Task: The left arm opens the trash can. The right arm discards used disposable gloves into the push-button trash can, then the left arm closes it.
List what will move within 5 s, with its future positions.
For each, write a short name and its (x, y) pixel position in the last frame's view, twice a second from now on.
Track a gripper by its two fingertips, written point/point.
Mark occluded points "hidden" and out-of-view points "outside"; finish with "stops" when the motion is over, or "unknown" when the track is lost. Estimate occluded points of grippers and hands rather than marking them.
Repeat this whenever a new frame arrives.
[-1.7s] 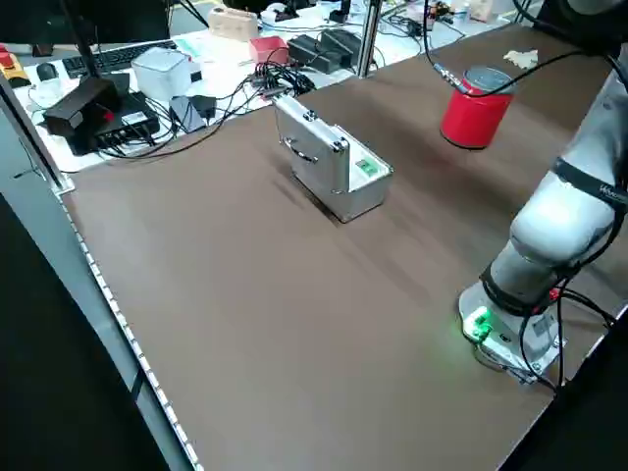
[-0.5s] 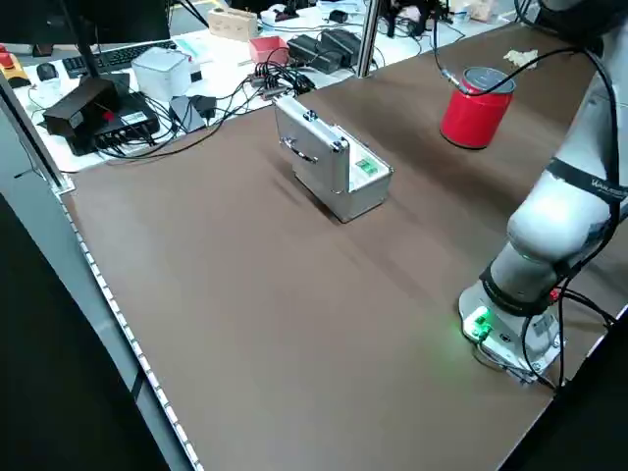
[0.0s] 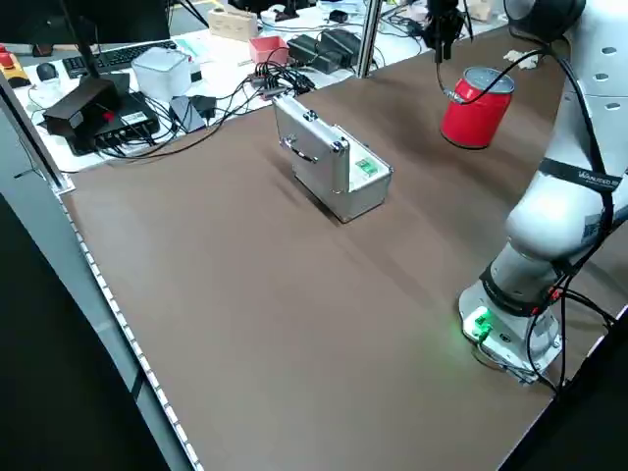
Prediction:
white disposable gloves: (522, 59) (522, 59) (522, 59) (522, 59) (522, 59) (522, 59) (518, 49) (512, 35) (506, 38) (502, 44) (506, 51)
robot's left gripper: (452, 53)/(446, 56) (492, 48)/(491, 48) (497, 64)/(497, 64) (500, 68)/(500, 68) (497, 73)/(497, 73) (497, 75)/(497, 75) (500, 57)/(500, 57) (483, 34)/(481, 35) (457, 24)/(443, 31) (429, 14)/(407, 20) outside/(379, 4)
robot's right gripper: outside (539, 22)/(527, 26) (529, 43)/(517, 47) (527, 56)/(515, 61) (526, 60)/(515, 63) (521, 61)/(519, 62) (515, 59)/(513, 59) (513, 34)/(511, 35) (506, 25)/(505, 25) (505, 50)/(504, 50) (506, 56)/(504, 55)

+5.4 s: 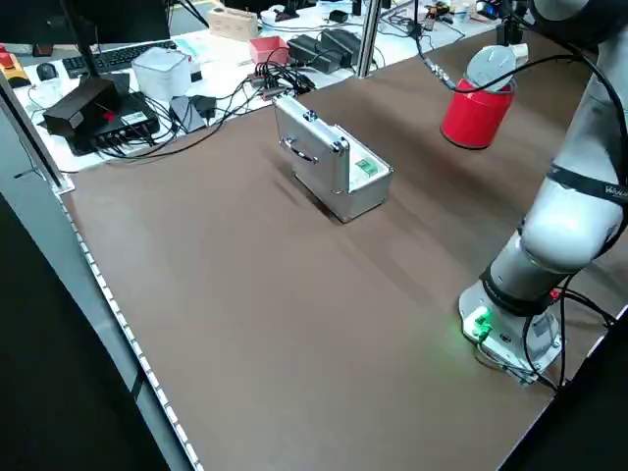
robot's left gripper: (388, 5)/(361, 11) (380, 7)/(353, 14) (362, 6)/(335, 14) (367, 6)/(340, 14) outside/(357, 7) outside/(354, 5) outside/(354, 4) outside/(353, 5) (383, 10)/(362, 19) (410, 14)/(407, 15) (459, 9)/(459, 9)
robot's right gripper: (507, 60)/(506, 60) (507, 64)/(505, 63) (501, 66)/(499, 65) (497, 69)/(495, 68) (497, 73)/(494, 71) (499, 72)/(493, 69) (505, 69)/(498, 67) (524, 42)/(518, 40) (539, 4)/(533, 1) outside outside

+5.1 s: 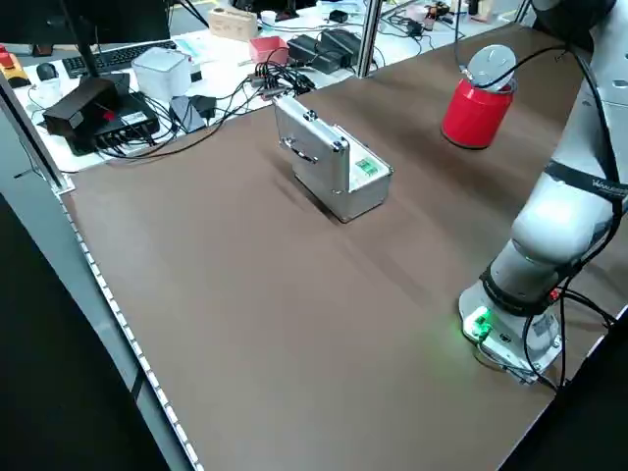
robot's left gripper: (473, 11)/(473, 12) (487, 30)/(487, 30) (494, 45)/(494, 45) (504, 51)/(504, 52) (508, 52)/(508, 52) (503, 61)/(503, 61) (506, 68)/(506, 68) (504, 76)/(504, 76) stops

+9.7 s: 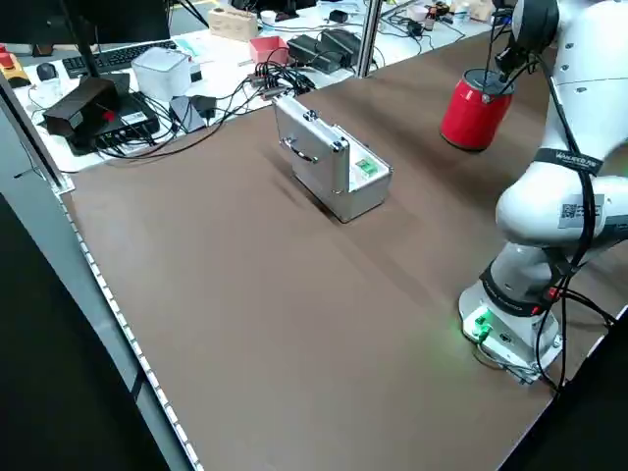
robot's left gripper: (501, 80)/(501, 80) (500, 80)/(500, 80) (499, 79)/(499, 79) (499, 73)/(499, 73) (500, 70)/(496, 71) (500, 61)/(485, 64) (491, 50)/(472, 55) (470, 44)/(451, 48) (448, 35)/(428, 37) (437, 32)/(416, 32) (413, 20)/(388, 22)

